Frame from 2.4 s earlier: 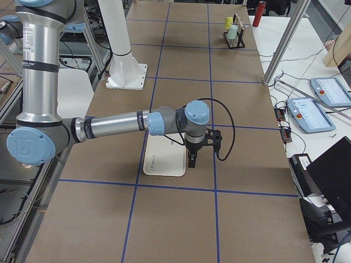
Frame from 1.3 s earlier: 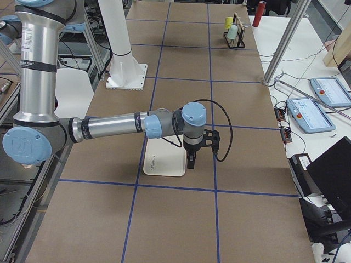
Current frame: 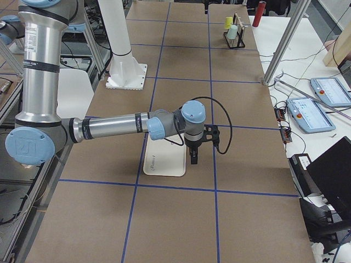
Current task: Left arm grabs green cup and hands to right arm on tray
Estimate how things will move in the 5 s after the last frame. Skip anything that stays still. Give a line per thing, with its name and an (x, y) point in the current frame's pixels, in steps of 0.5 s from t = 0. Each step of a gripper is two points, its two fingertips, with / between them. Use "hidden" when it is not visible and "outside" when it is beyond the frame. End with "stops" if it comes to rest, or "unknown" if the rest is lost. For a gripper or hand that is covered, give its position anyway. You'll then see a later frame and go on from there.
robot's left gripper: (205, 10)/(205, 14) (214, 20)/(215, 26) (221, 25)/(222, 32) (226, 27)/(226, 34) (227, 27)/(228, 34) (229, 27)/(229, 34) (230, 27)/(230, 34) (231, 26)/(232, 34) (232, 26)/(232, 33) (233, 27)/(233, 32) (235, 20)/(236, 25)

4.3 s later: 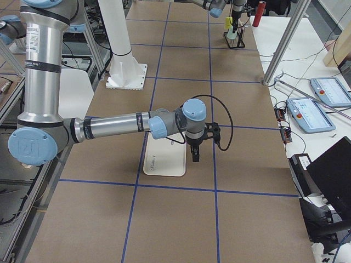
light green cup: (233, 32) (234, 28) (234, 26) (229, 28) (223, 31) (218, 35) (214, 40) (210, 38) (207, 36) (203, 33) (198, 32)
robot's left gripper: (232, 26)/(233, 33) (234, 24)/(235, 29) (235, 16)/(236, 21) (231, 9)/(231, 15) (223, 20)/(225, 24) (218, 33)/(221, 35) (212, 38)/(216, 37) (208, 36)/(214, 34) (203, 35)/(211, 31) (198, 32)/(206, 28) (194, 32)/(202, 27)
robot's right gripper: (193, 143)/(195, 159) (193, 143)/(195, 159) (194, 142)/(196, 158) (196, 136)/(199, 152) (203, 126)/(207, 141) (204, 110)/(206, 125) (203, 94)/(203, 108) (198, 75)/(197, 90) (193, 58)/(191, 74) (191, 46)/(187, 62) (186, 37)/(183, 51)

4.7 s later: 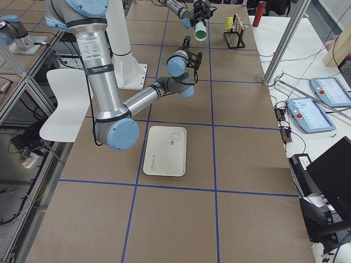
light green cup: (201, 32) (196, 31) (191, 31) (187, 29) (183, 24) (181, 23) (180, 23) (180, 24) (179, 25) (180, 27) (186, 42)
robot's left gripper: (197, 31)/(204, 26) (191, 33)/(199, 28) (188, 33)/(196, 29) (182, 27)/(192, 23) (179, 23)/(188, 20) (177, 22)/(187, 19) (176, 23)/(186, 20) (175, 24)/(185, 21) (174, 24)/(186, 20) (172, 22)/(186, 17) (179, 24)/(191, 19)
robot's right gripper: (189, 41)/(185, 56) (185, 34)/(182, 48) (183, 29)/(181, 43) (182, 28)/(180, 42) (181, 28)/(180, 42) (182, 28)/(180, 41) (181, 30)/(180, 37) (179, 32)/(179, 33) (179, 32)/(179, 33) (180, 33)/(180, 34) (186, 45)/(186, 45)

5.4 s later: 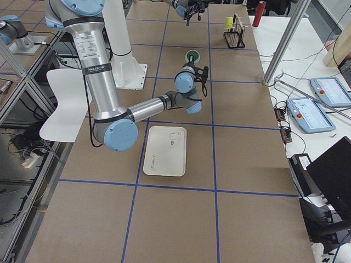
light green cup: (192, 56) (200, 78) hidden hidden hidden hidden (165, 144) stops
robot's left gripper: (189, 26)/(199, 21) (197, 25)/(207, 20) (204, 21)/(212, 18) (208, 17)/(214, 17) (208, 14)/(213, 16) (207, 13)/(212, 15) (207, 13)/(212, 15) (207, 13)/(212, 15) (207, 13)/(212, 16) (207, 13)/(210, 16) (201, 9)/(202, 13)
robot's right gripper: (192, 64)/(192, 64) (199, 84)/(199, 85) (200, 110)/(200, 111) (194, 132)/(194, 133) (176, 147)/(176, 148) (170, 152)/(170, 153) (167, 149)/(167, 150) (167, 149)/(167, 149) (166, 144)/(168, 152) (171, 135)/(173, 150) (179, 138)/(179, 154)

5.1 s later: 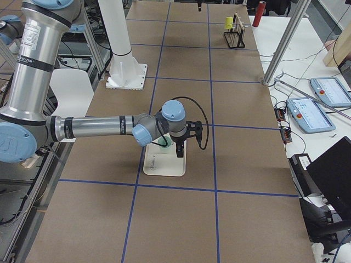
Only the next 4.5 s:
robot's left gripper: (199, 7)/(200, 12) (196, 2)/(195, 7) stops
robot's right gripper: (182, 138)/(182, 155) (191, 140)/(191, 157) (191, 141)/(192, 158) (192, 141)/(193, 158) (188, 143)/(189, 160) (189, 143)/(189, 160) (189, 144)/(190, 161) (187, 147)/(187, 164) stops

